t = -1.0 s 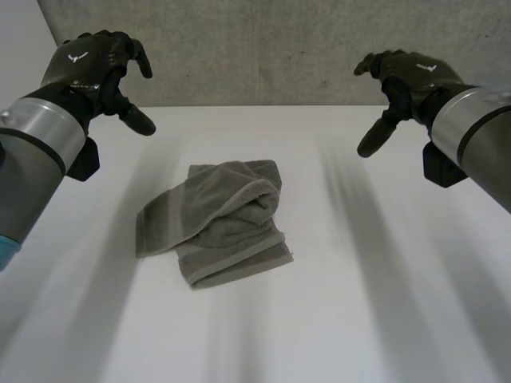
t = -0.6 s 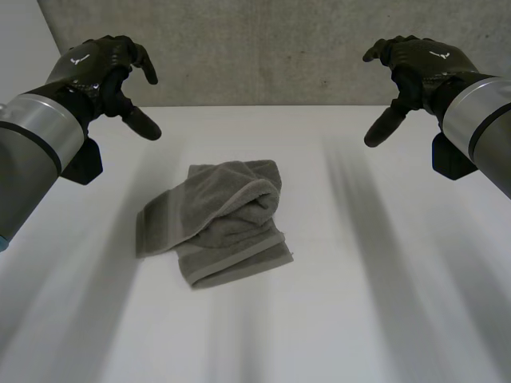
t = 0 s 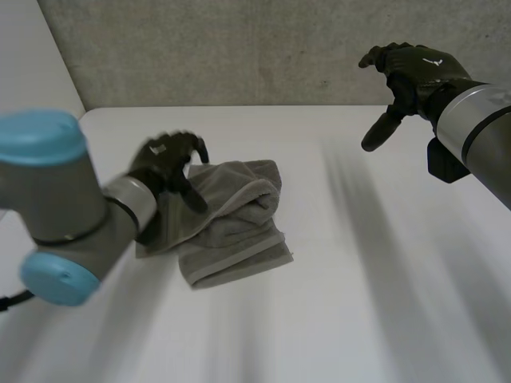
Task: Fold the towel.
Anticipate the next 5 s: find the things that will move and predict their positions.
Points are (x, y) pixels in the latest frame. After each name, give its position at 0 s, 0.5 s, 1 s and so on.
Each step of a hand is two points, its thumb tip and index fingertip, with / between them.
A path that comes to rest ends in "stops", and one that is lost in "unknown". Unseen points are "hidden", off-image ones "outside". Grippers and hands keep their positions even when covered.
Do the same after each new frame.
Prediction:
gray towel: (218, 221) (220, 221) (213, 218) (217, 175) (221, 133) (223, 140) (220, 222) (213, 233) (210, 222) (214, 209) (230, 197)
left robot hand: (204, 210)/(206, 162) (216, 220)/(217, 196) (160, 182)/(164, 166) (124, 121)/(129, 106) (88, 59)/(94, 46) (85, 68)/(91, 53) (133, 181)/(136, 162) (122, 192)/(125, 175) (102, 173)/(107, 157) (100, 166)/(107, 150) (126, 186)/(132, 170)
right robot hand: (366, 148)/(360, 65) (351, 175)/(339, 98) (287, 270)/(269, 207) (300, 170)/(283, 128) (313, 71)/(297, 50) (311, 69)/(292, 54) (285, 213)/(261, 182) (295, 228)/(266, 198) (303, 200)/(275, 179) (308, 192)/(282, 172) (318, 208)/(295, 190)

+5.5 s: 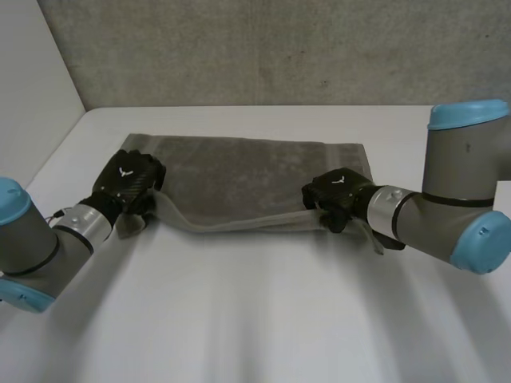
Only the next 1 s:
left robot hand: (152, 206)/(158, 190) (135, 209)/(141, 193) (117, 203)/(123, 188)
right robot hand: (328, 223)/(308, 207) (362, 213)/(343, 197) (366, 241)/(347, 223)

